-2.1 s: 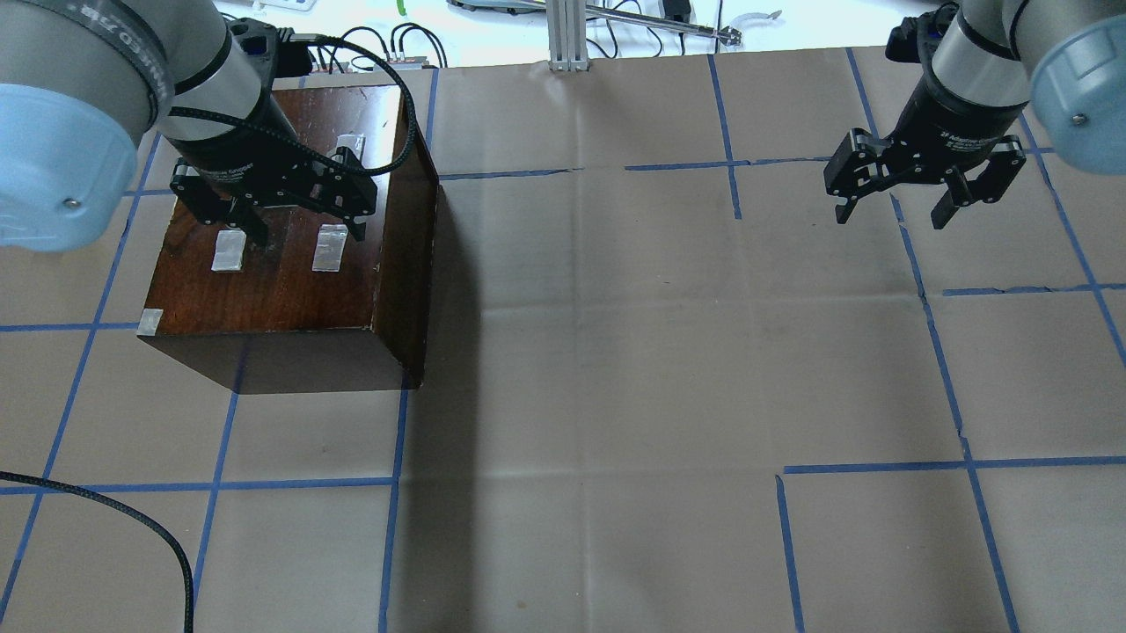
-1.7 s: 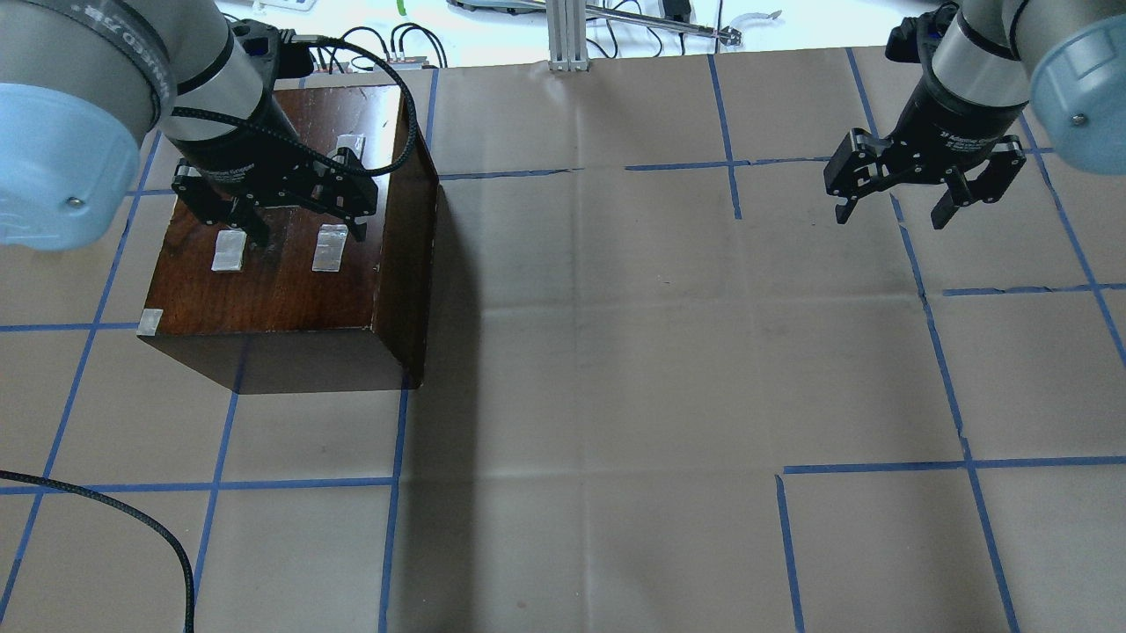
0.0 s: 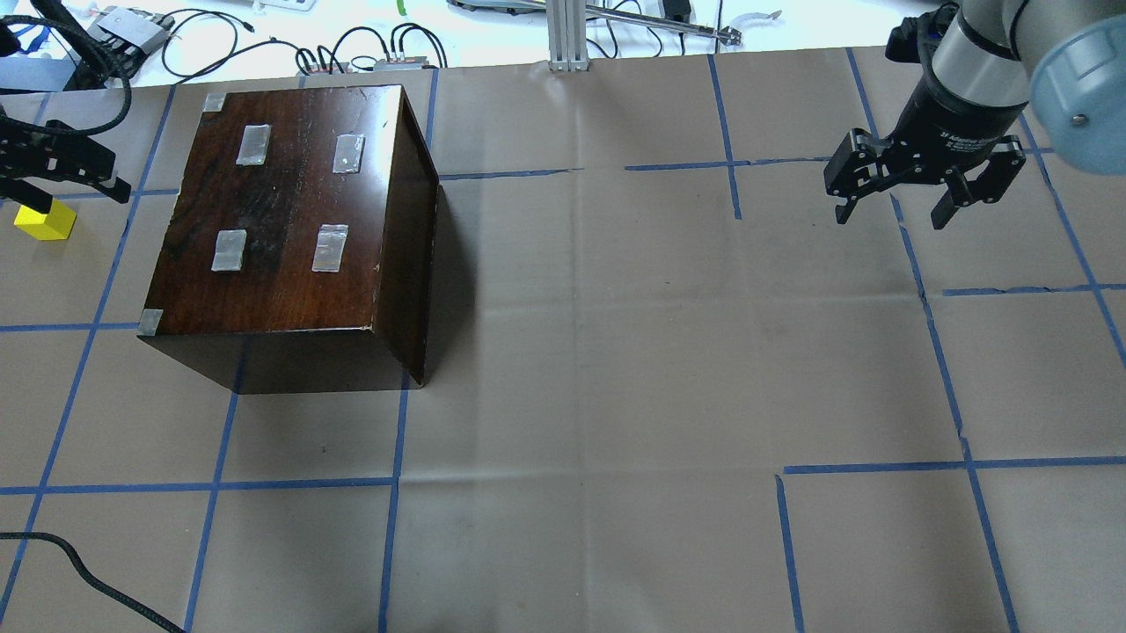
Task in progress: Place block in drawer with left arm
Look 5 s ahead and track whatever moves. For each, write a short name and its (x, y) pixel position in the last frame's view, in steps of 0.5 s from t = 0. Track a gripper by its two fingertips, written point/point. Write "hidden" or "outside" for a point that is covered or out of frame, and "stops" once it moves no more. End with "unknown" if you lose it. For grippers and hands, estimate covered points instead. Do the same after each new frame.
wooden drawer: hidden hidden hidden hidden hidden hidden hidden hidden hidden (262, 234) (239, 236)
robot's left gripper: (52, 205)/(124, 194) (44, 190)/(101, 175) (80, 204)/(128, 188) (115, 214)/(160, 199) (131, 223)/(174, 208) (146, 227)/(189, 213) (154, 224)/(196, 211) (156, 227)/(198, 213) (149, 229)/(192, 216) (121, 241)/(165, 227) (96, 244)/(141, 230)

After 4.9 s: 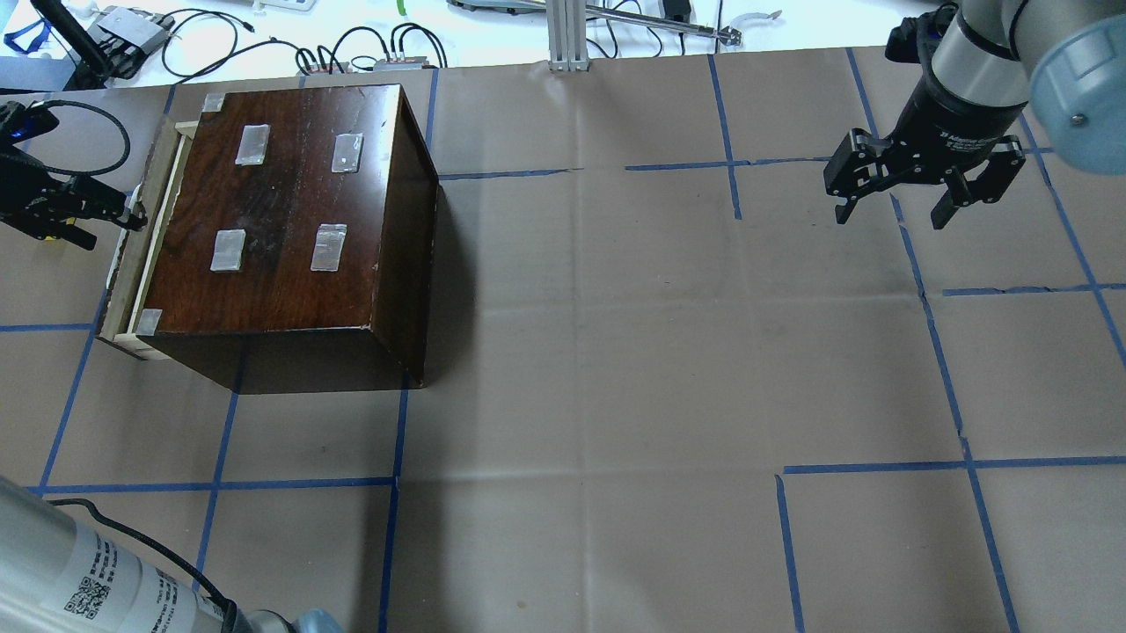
wooden drawer: (241, 236) (220, 236) (206, 237) (194, 237) stops
robot's left gripper: (98, 244)/(143, 229) (75, 247)/(125, 235) (55, 249)/(109, 240) (33, 240)/(89, 231) outside/(47, 193) outside/(25, 160) outside/(10, 154) outside/(28, 174) (17, 207)/(65, 205) (25, 218)/(69, 216) (16, 203)/(45, 203)

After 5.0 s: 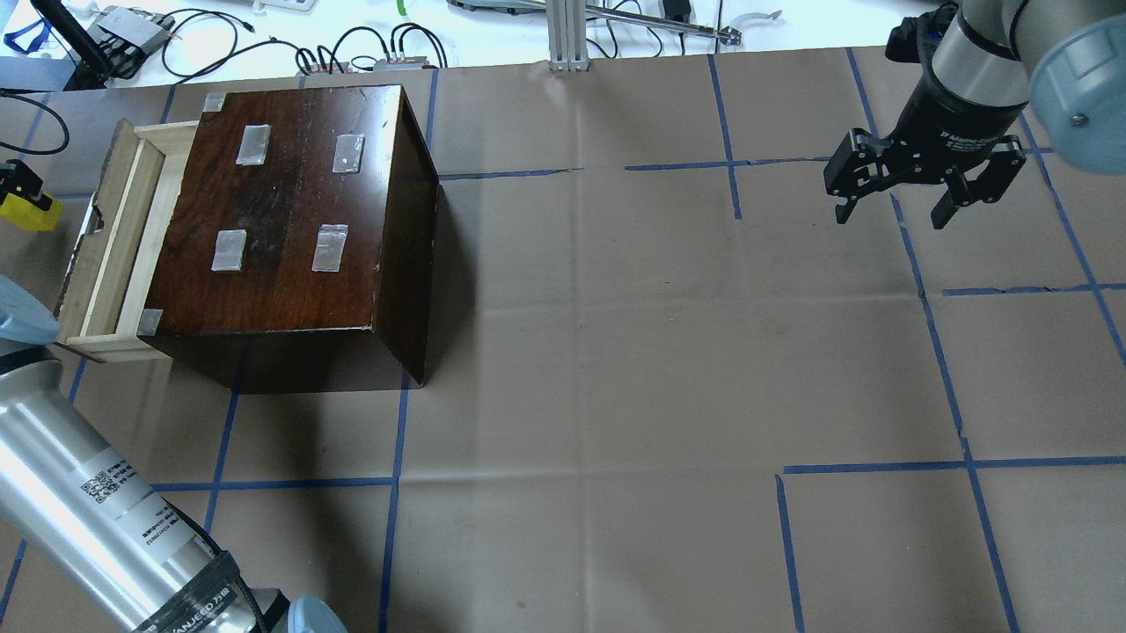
yellow block: (30, 209) (2, 188) hidden (16, 195) (99, 208) (133, 219) (144, 227) (157, 231) stops
robot's left gripper: (19, 205)/(47, 204) outside outside outside/(31, 184) (88, 199)/(128, 194) (122, 217)/(160, 212) (130, 221)/(171, 215) (84, 196)/(153, 188) (46, 182)/(125, 173) (142, 163)/(225, 147) (238, 191)/(326, 176)

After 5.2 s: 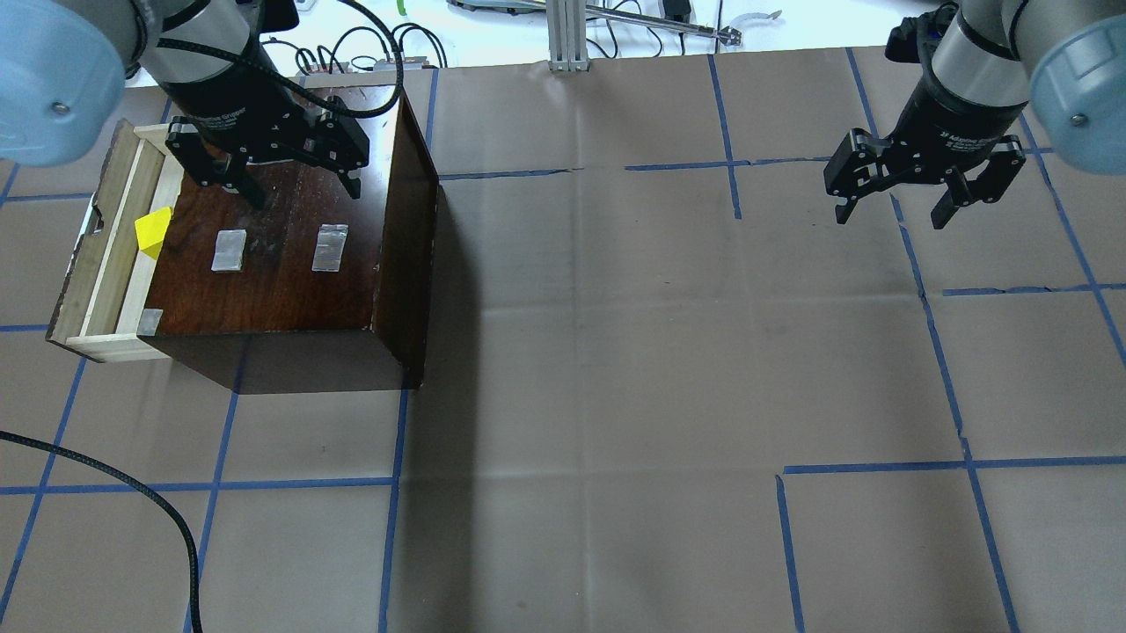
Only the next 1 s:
robot's left gripper: (267, 203)/(357, 190) (285, 218)/(375, 209) (281, 233)/(370, 225)

